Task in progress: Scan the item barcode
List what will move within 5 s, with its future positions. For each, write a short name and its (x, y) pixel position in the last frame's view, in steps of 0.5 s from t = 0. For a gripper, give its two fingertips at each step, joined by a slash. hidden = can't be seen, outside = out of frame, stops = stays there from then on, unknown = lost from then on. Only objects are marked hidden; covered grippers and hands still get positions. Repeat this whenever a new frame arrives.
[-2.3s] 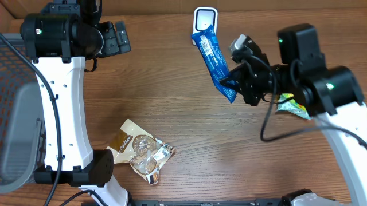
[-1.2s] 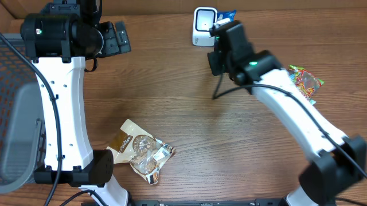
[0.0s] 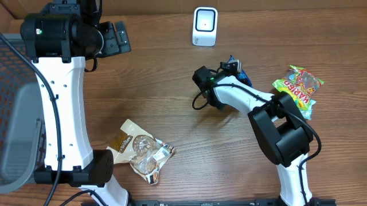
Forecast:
blue snack packet: (241, 77) (226, 83) (212, 89) (210, 92) (206, 94) (200, 96) (197, 97) (203, 93) (212, 87) (220, 52) (224, 21)
robot's right gripper: (250, 88)/(250, 88) (212, 106)/(223, 101) (194, 96)/(218, 83) (238, 72)/(239, 72) (215, 86)/(215, 86) (200, 91)/(205, 91) (197, 86)/(209, 88) (196, 92)/(198, 93) (207, 87)/(208, 87) (215, 33)/(216, 33) (224, 8)/(224, 8)

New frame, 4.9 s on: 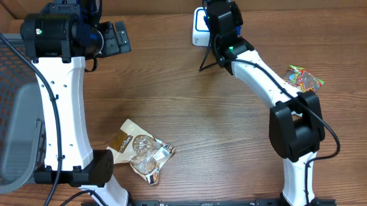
blue snack packet: (225, 21) (221, 21) (218, 21) (214, 24) (196, 59) (203, 83) (248, 98) (293, 113) (320, 122) stops
robot's right gripper: (225, 5)/(225, 4) (218, 20)/(219, 19) (214, 19)/(214, 19) (212, 19)/(212, 19) (178, 68)/(178, 68) (217, 67)/(218, 67) (306, 77)/(307, 78) (307, 69)/(320, 78) (212, 82)/(230, 83) (166, 132)/(186, 129) (163, 150)/(177, 150)

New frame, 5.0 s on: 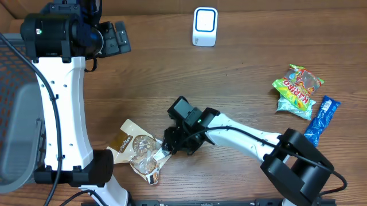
beige and brown snack pouch: (142, 151) (144, 149) (159, 142) (167, 140) (168, 141) (173, 136) (178, 130) (183, 124) (175, 122) (185, 104) (201, 77)
robot's right gripper: (163, 150)/(177, 150) (171, 155)/(171, 155) (191, 126)/(191, 126) (191, 112)/(201, 114) (171, 153)/(175, 152) (198, 127)/(209, 126) (205, 92)/(224, 96) (177, 112)/(196, 119) (180, 118)/(180, 118) (186, 100)/(186, 100) (206, 73)/(206, 73)

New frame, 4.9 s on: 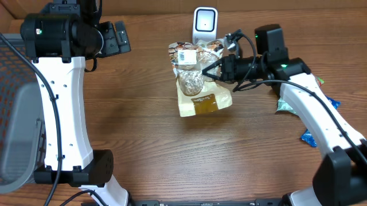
beige and brown snack pouch: (200, 78) (208, 76) (235, 25) (247, 8) (231, 15) (217, 13) (220, 19) (223, 24) (223, 23) (217, 27) (191, 65)
robot's right gripper: (204, 73)/(204, 73) (212, 72)/(212, 72) (241, 34)/(241, 34) (241, 6)/(241, 6) (231, 17)/(231, 17) (211, 15)/(211, 15) (220, 17)/(220, 17) (222, 24)/(222, 24) (220, 24)/(220, 24) (214, 26)/(214, 26) (184, 75)/(184, 75)

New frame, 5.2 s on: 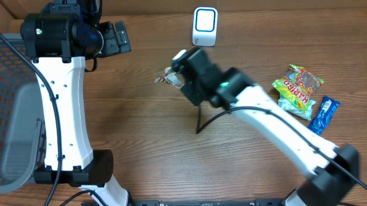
beige and brown snack pouch: (181, 80) (294, 60) (307, 91) (319, 97) (327, 100) stops
robot's right gripper: (194, 83)/(194, 83) (301, 59)/(301, 59) (318, 80)/(324, 90) (331, 48)/(347, 71) (306, 59)/(334, 70) (281, 95)/(312, 98) (297, 67)/(336, 69) (302, 96)/(342, 95) (280, 111)/(313, 111) (276, 115)/(307, 115) (276, 115)/(307, 115)

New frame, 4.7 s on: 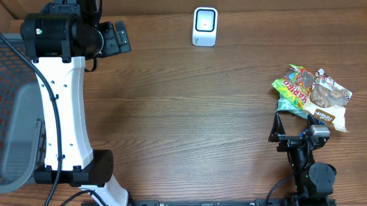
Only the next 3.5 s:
robot's left gripper: (89, 52)/(124, 42) (88, 53)/(123, 45) (68, 44)/(115, 50) (99, 104)/(135, 111) (108, 115)/(140, 123) stops

